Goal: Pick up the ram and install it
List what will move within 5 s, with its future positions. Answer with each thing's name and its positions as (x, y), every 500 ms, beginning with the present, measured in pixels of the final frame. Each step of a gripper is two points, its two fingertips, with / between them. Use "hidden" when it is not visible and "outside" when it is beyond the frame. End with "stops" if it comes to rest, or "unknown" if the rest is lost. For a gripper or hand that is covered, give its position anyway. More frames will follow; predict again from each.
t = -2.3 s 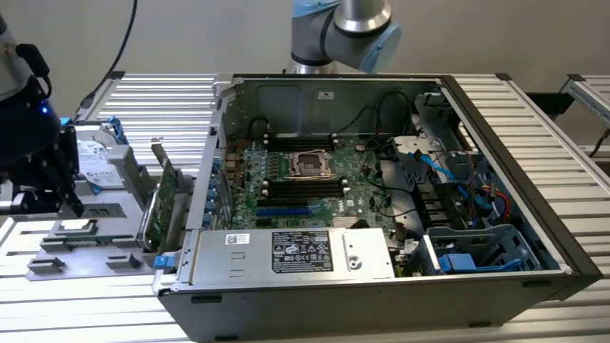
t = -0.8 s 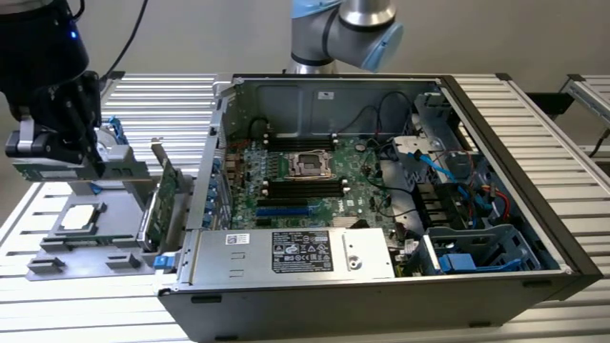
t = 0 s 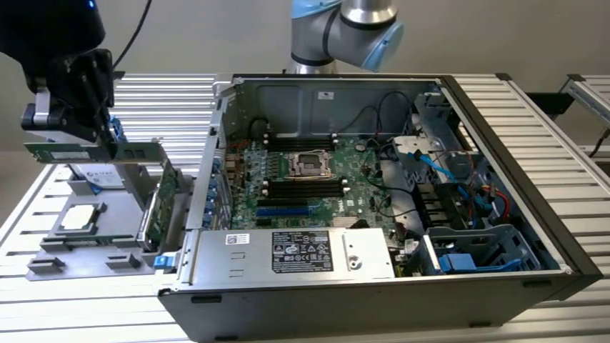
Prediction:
green RAM stick: (95, 152) (107, 147) (126, 144) (148, 140) (168, 137) (190, 134) (212, 132) (231, 131) (250, 129) (270, 127) (288, 125)
gripper: (106, 154)/(105, 156) (117, 148)/(116, 150) (137, 144)/(136, 147) (157, 140)/(157, 143) (177, 137)/(177, 139) (198, 135)/(197, 137) (218, 133)/(217, 135) (238, 131)/(238, 134) (257, 129)/(258, 131) (277, 127)/(277, 129) (295, 126)/(295, 128)

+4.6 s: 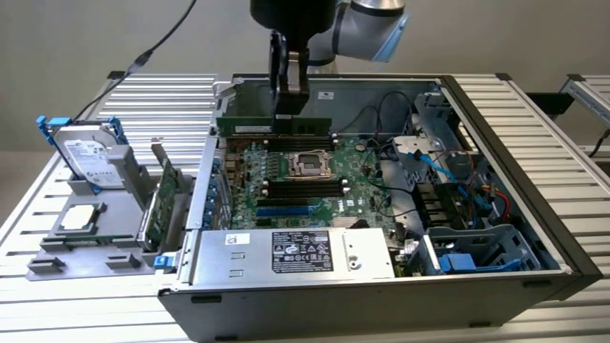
green RAM stick: (274, 127) (291, 125) (302, 122) (303, 118) (305, 114) (308, 110) (313, 105) (318, 101) stops
gripper: (281, 127)/(281, 129) (299, 126)/(299, 128) (308, 122)/(308, 124) (308, 118)/(309, 120) (309, 114)/(310, 116) (312, 110)/(313, 112) (316, 104)/(317, 106) (321, 100)/(322, 102) stops

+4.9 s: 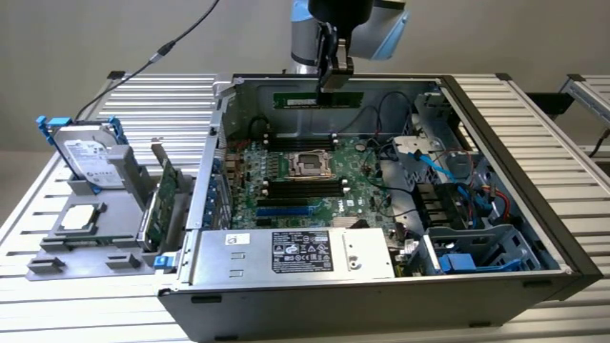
green RAM stick: (318, 100) (318, 105) (317, 110) (317, 115) (316, 120) (316, 126) (315, 131) (315, 135) (314, 140) (313, 144) (312, 148)
gripper: (321, 100)/(322, 101) (321, 102)/(321, 103) (320, 108)/(320, 109) (320, 115)/(320, 116) (320, 121)/(320, 123) (319, 126)/(320, 128) (319, 130)/(319, 132) (319, 135)/(319, 137) (318, 140)/(319, 142) (318, 144)/(318, 146) (317, 149)/(317, 150)

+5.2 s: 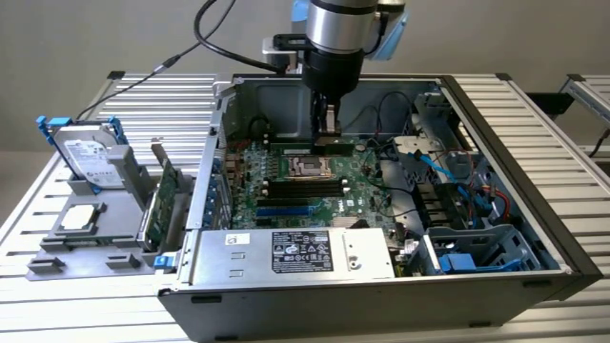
green RAM stick: (312, 150) (311, 155) (310, 160) (309, 164) (308, 169) (307, 173) (307, 177) (307, 180) stops
gripper: (316, 150)/(316, 152) (315, 155)/(316, 157) (315, 160)/(315, 162) (313, 165)/(313, 166) (312, 169)/(312, 171) (311, 173)/(312, 174) (311, 177)/(311, 178) (311, 180)/(311, 182) stops

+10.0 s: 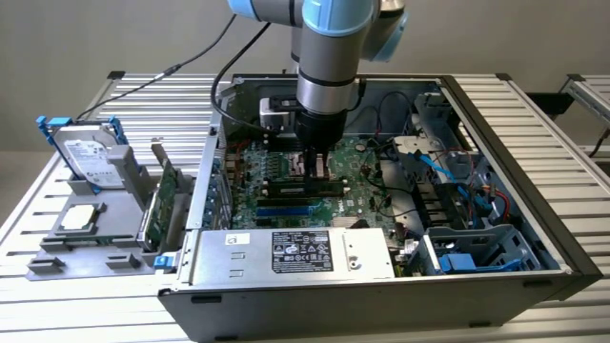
gripper: (309, 185)/(310, 192) (308, 180)/(311, 195) (308, 173)/(311, 194) (309, 167)/(312, 188) (309, 164)/(312, 186) (309, 169)/(311, 183) (309, 173)/(310, 180) stops

